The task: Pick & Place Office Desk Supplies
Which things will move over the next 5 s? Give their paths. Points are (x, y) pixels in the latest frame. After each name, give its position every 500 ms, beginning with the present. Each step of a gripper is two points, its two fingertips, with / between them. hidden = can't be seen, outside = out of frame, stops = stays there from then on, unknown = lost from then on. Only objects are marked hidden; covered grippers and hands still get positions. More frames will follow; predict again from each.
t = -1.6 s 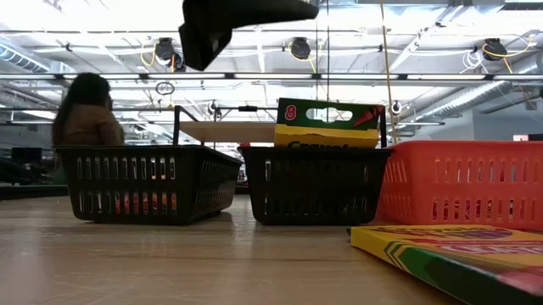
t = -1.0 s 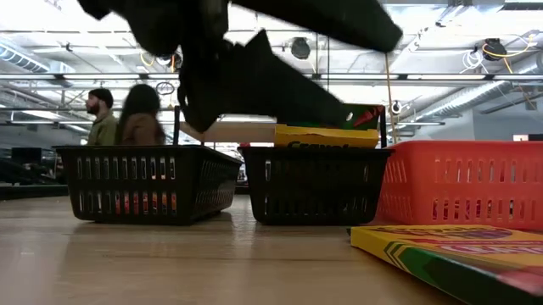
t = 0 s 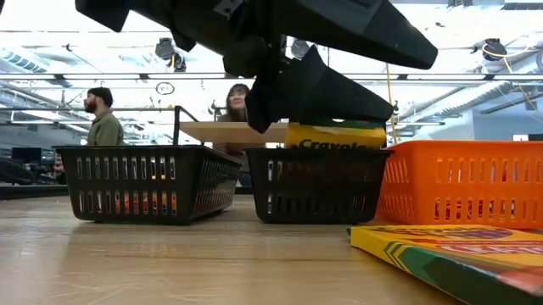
robot's left gripper: (387, 106)/(423, 55) (394, 83)/(434, 2) (358, 92)/(392, 31) (351, 117)/(382, 81) (355, 115)/(386, 78) (406, 58)/outside (407, 72)/(453, 1) (409, 67)/outside (409, 63)/outside (409, 68)/(452, 0) (415, 77)/(451, 9)

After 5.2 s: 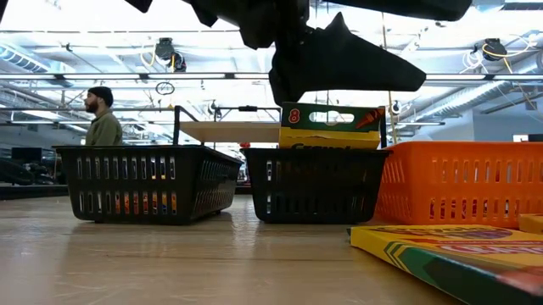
black plastic basket: (316, 185) (316, 185) (316, 185) (316, 185) (316, 185) (316, 185) (316, 185) (316, 185) (316, 185) (291, 185) (290, 185)
orange plastic basket: (467, 185) (467, 185) (467, 185) (467, 185) (467, 185) (467, 185) (467, 185) (467, 185) (467, 185) (443, 184) (441, 184)
yellow and green crayon box: (327, 158) (327, 158) (327, 158) (327, 158) (327, 158) (327, 158) (327, 158) (327, 158) (327, 158) (301, 158) (300, 158)
yellow and green crayon box: (475, 257) (475, 257) (475, 257) (468, 258) (466, 258) (463, 258) (463, 258) (463, 258) (463, 258) (442, 261) (397, 264)
yellow and green crayon box: (541, 225) (541, 225) (541, 225) (538, 225) (536, 225) (535, 225) (535, 225) (535, 225) (535, 225) (531, 227) (540, 208)

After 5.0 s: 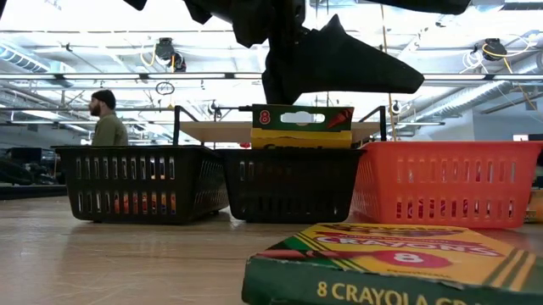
yellow and green crayon box: (540, 208) (478, 153) (416, 98) (385, 93) (355, 89) (324, 84) (315, 86) (308, 89) (303, 134) (301, 163) (301, 163)
robot's left gripper: (413, 78)/(453, 2) (407, 74)/(431, 23) (284, 19)/outside outside outside outside outside (224, 57)/(229, 35) (224, 56)/(229, 34) (224, 56)/(229, 35) (233, 55)/(237, 36)
robot's right gripper: outside outside (479, 97)/(479, 97) (421, 83)/(421, 83) (404, 74)/(404, 74) (363, 92)/(363, 92) (349, 101)/(349, 101) (347, 98)/(347, 98) (337, 93)/(330, 99) (332, 57)/(313, 74) (383, 59)/(367, 72)

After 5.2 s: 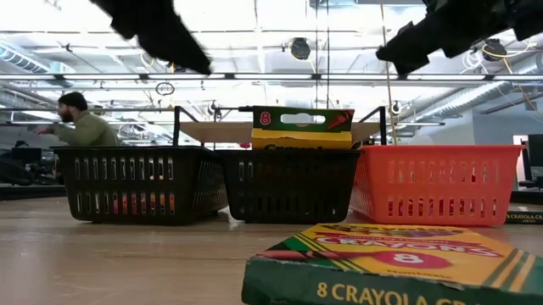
black plastic basket: (146, 184) (146, 184) (146, 184) (146, 184) (146, 184) (146, 184) (142, 184) (124, 184) (106, 185) (96, 185) (96, 185)
black plastic basket: (289, 186) (289, 186) (289, 186) (289, 186) (289, 186) (289, 186) (285, 186) (264, 186) (243, 186) (232, 186) (232, 186)
orange plastic basket: (431, 184) (431, 184) (431, 184) (431, 184) (431, 184) (431, 184) (427, 184) (408, 182) (389, 181) (378, 184) (378, 184)
yellow and green crayon box: (301, 159) (301, 159) (301, 159) (301, 159) (301, 159) (301, 159) (297, 159) (276, 159) (255, 159) (244, 158) (244, 158)
yellow and green crayon box: (301, 163) (301, 163) (301, 163) (301, 163) (301, 163) (301, 163) (298, 163) (283, 162) (268, 161) (258, 161) (258, 161)
robot's left gripper: (216, 69)/(215, 58) (175, 134)/(171, 125) (167, 164)/(161, 157) (160, 170)/(154, 161) (161, 168)/(155, 160) (161, 168)/(156, 160) stops
robot's right gripper: (391, 49)/(376, 61) (392, 68)/(378, 80) (381, 87)/(369, 96) (388, 133)/(376, 142) (417, 130)/(410, 139) (447, 151)/(446, 152) (471, 171)/(471, 171) (448, 187)/(448, 187) (419, 184)/(419, 184) (432, 175)/(432, 175) (455, 178)/(455, 178)

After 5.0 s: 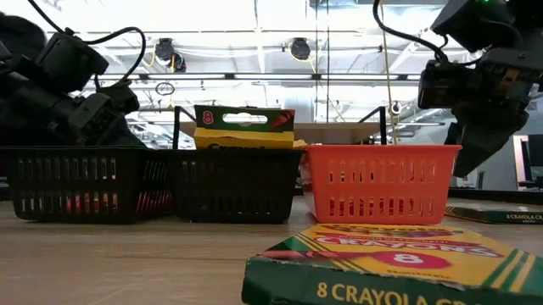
robot's right gripper: (455, 178)/(455, 178) (461, 174)/(454, 184) (468, 198)/(461, 204) (473, 208)/(465, 212) (480, 208)/(473, 214) (494, 205)/(487, 215) (511, 231)/(505, 236) (503, 226)/(503, 226) (466, 172)/(466, 172) (472, 149)/(472, 149) (454, 157)/(454, 157)

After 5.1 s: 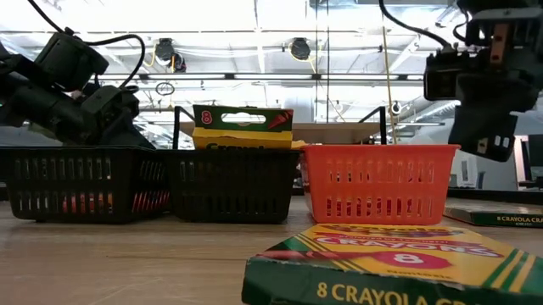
yellow and green crayon box: (499, 214) (499, 214) (499, 214) (499, 214) (499, 214) (499, 214) (498, 214) (492, 213) (488, 213) (488, 214) (480, 214)
robot's left gripper: (161, 170)/(162, 156) (176, 133)/(172, 113) (179, 124)/(175, 106) stops
robot's right gripper: (450, 151)/(450, 151) (462, 154)/(462, 154) (463, 203)/(463, 203) (443, 193)/(442, 193) (461, 195)/(459, 208) (467, 191)/(462, 207) (484, 211)/(476, 222) (458, 209)/(448, 214) (458, 224)/(451, 231) (482, 250)/(472, 249) (495, 263)/(495, 263)

